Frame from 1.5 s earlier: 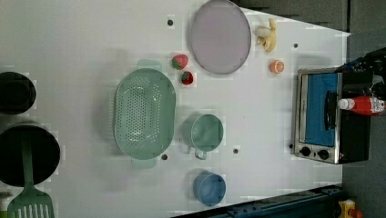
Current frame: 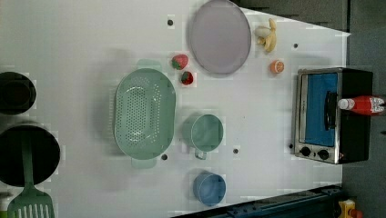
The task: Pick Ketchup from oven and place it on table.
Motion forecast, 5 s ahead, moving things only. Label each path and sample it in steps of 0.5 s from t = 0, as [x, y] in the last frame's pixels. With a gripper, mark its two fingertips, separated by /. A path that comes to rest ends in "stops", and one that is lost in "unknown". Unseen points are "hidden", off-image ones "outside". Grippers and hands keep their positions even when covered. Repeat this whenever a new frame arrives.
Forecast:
red ketchup bottle: [365, 105] [365, 105] [365, 105] [361, 106] [366, 105] [383, 105] hidden [358, 92] [301, 109] [272, 115] [255, 116]
black robot gripper: outside outside [373, 90]/[374, 119] [367, 92]/[366, 119] [369, 96]/[367, 117] outside outside [347, 72]/[369, 96] [291, 94]/[312, 113] [265, 104]/[282, 120] [253, 105]/[266, 125]

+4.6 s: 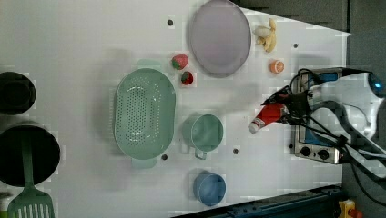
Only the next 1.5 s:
red ketchup bottle: [268, 116] [250, 116] stops
black robot gripper: [262, 105]/[278, 120] [251, 105]/[264, 126] [277, 90]/[292, 112] outside

